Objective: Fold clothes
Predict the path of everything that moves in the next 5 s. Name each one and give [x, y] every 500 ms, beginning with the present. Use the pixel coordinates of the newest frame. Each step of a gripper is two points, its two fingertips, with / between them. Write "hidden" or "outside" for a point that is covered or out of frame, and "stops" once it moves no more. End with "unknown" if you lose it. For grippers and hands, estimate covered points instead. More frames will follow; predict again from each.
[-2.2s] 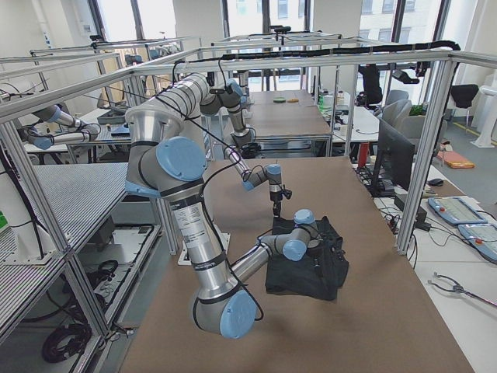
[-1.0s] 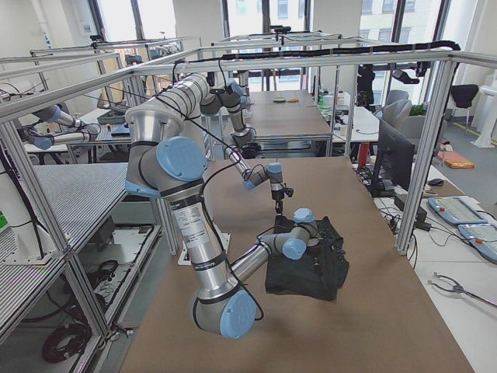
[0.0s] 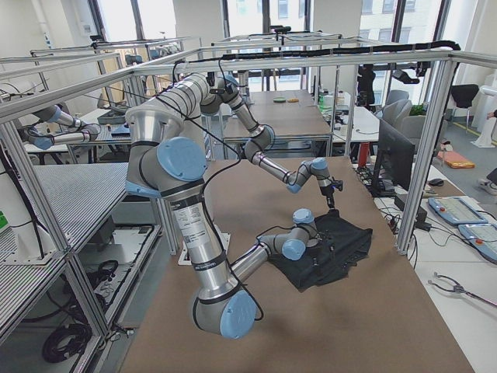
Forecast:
black garment: [321, 249] [331, 249] [340, 248] [340, 248] [340, 248] [340, 248] [340, 248] [338, 248] [329, 249] [317, 251] [316, 252]
left gripper: [332, 210]/[333, 208] [347, 209]/[346, 206] [360, 208]/[358, 204] [359, 202]/[357, 198] [352, 200]/[350, 196] [349, 200]/[347, 196] [347, 202]/[345, 198] stops
right gripper: [318, 275]/[317, 269] [318, 275]/[316, 269] [317, 275]/[315, 269] [315, 275]/[314, 269] [313, 277]/[312, 271] [311, 278]/[310, 273] [309, 280]/[308, 276] [303, 277]/[302, 275] [289, 272]/[288, 270] [274, 270]/[274, 267] [275, 270]/[275, 266]

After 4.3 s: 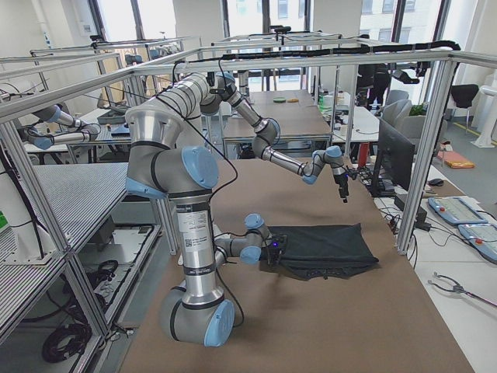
right gripper: [274, 270]/[273, 268] [275, 270]/[274, 266] [276, 270]/[275, 265] [276, 267]/[275, 261] [276, 262]/[275, 256] [275, 262]/[273, 257] stops

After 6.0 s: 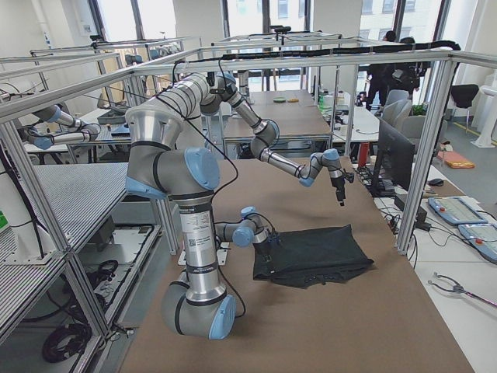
left gripper: [342, 206]/[341, 202] [342, 206]/[341, 202] [342, 207]/[340, 203] [342, 207]/[340, 203] [342, 207]/[341, 203] [342, 207]/[341, 203] [342, 207]/[341, 203] [341, 206]/[340, 202] [340, 205]/[339, 201] [314, 204]/[312, 200] [287, 207]/[285, 203]
right gripper: [273, 274]/[272, 271] [288, 271]/[286, 268] [301, 269]/[299, 264] [308, 270]/[306, 266] [315, 271]/[313, 268] [324, 268]/[322, 264] [335, 261]/[333, 256] [342, 264]/[340, 259] [348, 266]/[347, 262] [330, 256]/[327, 252] [309, 249]/[305, 245]

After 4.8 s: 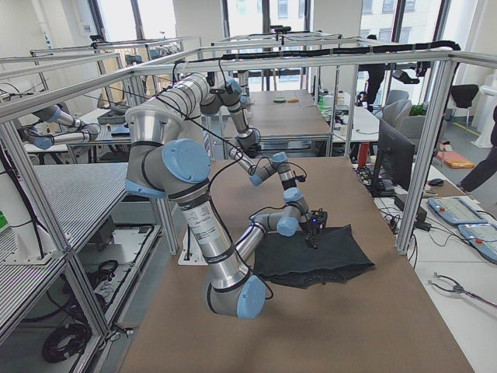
left gripper: [296, 204]/[294, 200] [275, 212]/[273, 209] [260, 220]/[258, 216] [259, 224]/[258, 220] [259, 228]/[257, 224] [259, 231]/[257, 226] stops
right gripper: [316, 249]/[312, 245] [300, 249]/[296, 246] [289, 251]/[284, 248] [288, 257]/[282, 253] [287, 263]/[280, 259] [286, 266]/[280, 262] [286, 266]/[280, 262] [283, 269]/[277, 265] [275, 275]/[270, 271] [268, 280]/[263, 276] [263, 282]/[258, 279]

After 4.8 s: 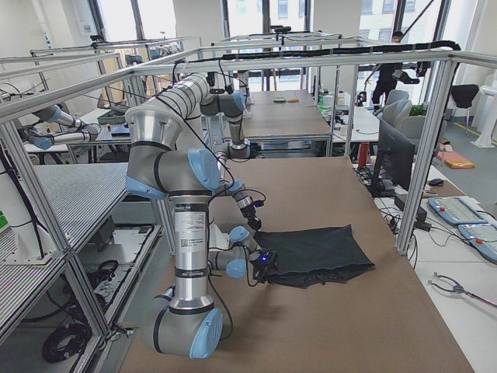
black garment: [311, 256] [311, 256] [311, 256] [307, 255] [297, 252] [295, 251] [303, 252] [309, 253] [313, 253] [317, 254] [318, 254]
left gripper: [258, 232]/[257, 229] [258, 231]/[257, 229] [258, 231]/[257, 229] [257, 226]/[256, 224] [255, 211]/[254, 210] [264, 204]/[263, 202] [286, 204]/[285, 202] [303, 208]/[302, 206] [314, 215]/[313, 213] [326, 222]/[325, 221] [328, 223]/[327, 221]
right gripper: [263, 283]/[259, 279] [261, 281]/[258, 278] [260, 279]/[257, 277] [255, 273]/[254, 271] [247, 259]/[245, 257] [254, 252]/[253, 250] [280, 253]/[279, 251] [299, 255]/[297, 253] [311, 259]/[309, 257] [323, 263]/[321, 261] [319, 263]/[318, 261]

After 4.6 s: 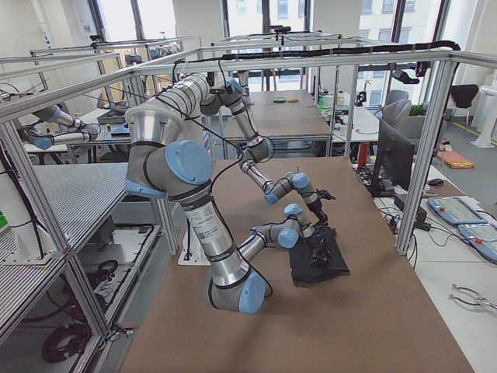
left gripper: [327, 223]/[326, 221] [328, 223]/[327, 221] [328, 223]/[327, 221] [328, 223]/[327, 221] [328, 223]/[327, 221] [327, 223]/[326, 221] [327, 223]/[326, 221] [326, 223]/[325, 221] [322, 206]/[321, 203] [318, 188]/[317, 185] [315, 174]/[314, 171]
right gripper: [324, 263]/[322, 261] [319, 263]/[317, 261] [314, 263]/[312, 261] [314, 263]/[312, 261] [318, 263]/[316, 261] [322, 263]/[320, 260] [337, 268]/[335, 266] [355, 277]/[353, 274] [364, 295]/[362, 290] [373, 313]/[371, 306] [381, 328]/[378, 319]

